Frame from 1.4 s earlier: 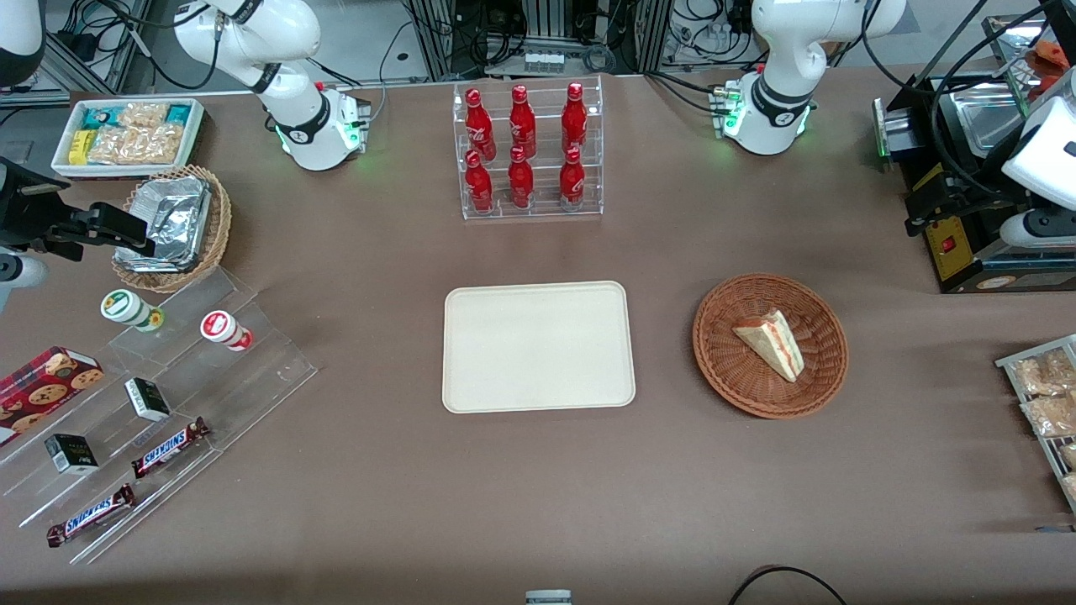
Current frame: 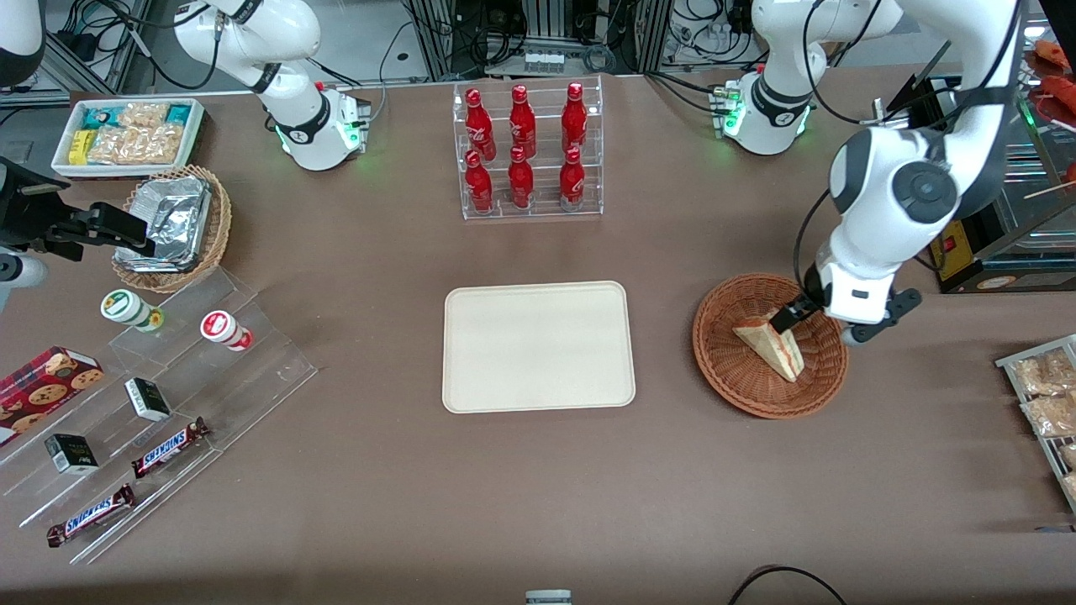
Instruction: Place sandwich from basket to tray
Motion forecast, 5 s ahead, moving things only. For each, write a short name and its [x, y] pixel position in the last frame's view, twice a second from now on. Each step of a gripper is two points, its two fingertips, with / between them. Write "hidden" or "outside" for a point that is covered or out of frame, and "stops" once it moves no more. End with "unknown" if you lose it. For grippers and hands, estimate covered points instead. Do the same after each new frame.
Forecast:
triangular sandwich: [770, 343] [770, 343] [771, 343] [794, 346] [732, 346] [614, 352] [550, 357] [537, 355] [533, 347] stops
gripper: [779, 329]/[817, 303] [759, 337]/[795, 312] [760, 340]/[781, 324] [789, 335]/[797, 329] [724, 318]/[733, 314] [589, 314]/[597, 312] [539, 340]/[547, 339] [530, 334]/[537, 334] [525, 324]/[535, 325] [513, 326]/[551, 329] [600, 311]/[660, 300]

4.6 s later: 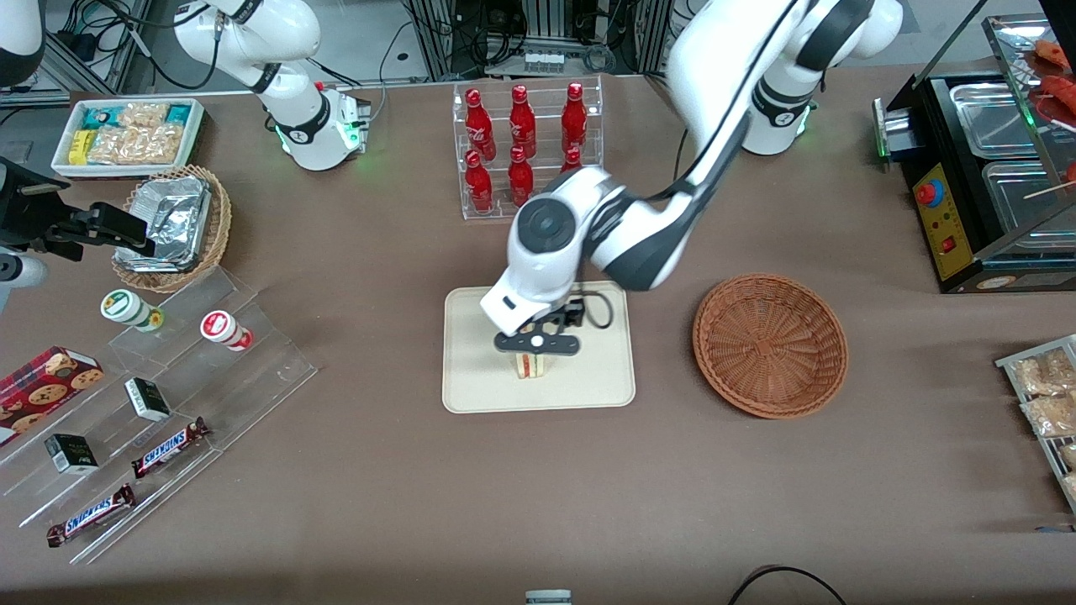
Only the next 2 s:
gripper: [515, 326]/[562, 328] [648, 305]/[709, 290] [777, 261]/[843, 248] [855, 241]/[926, 236] [905, 237]/[978, 236]

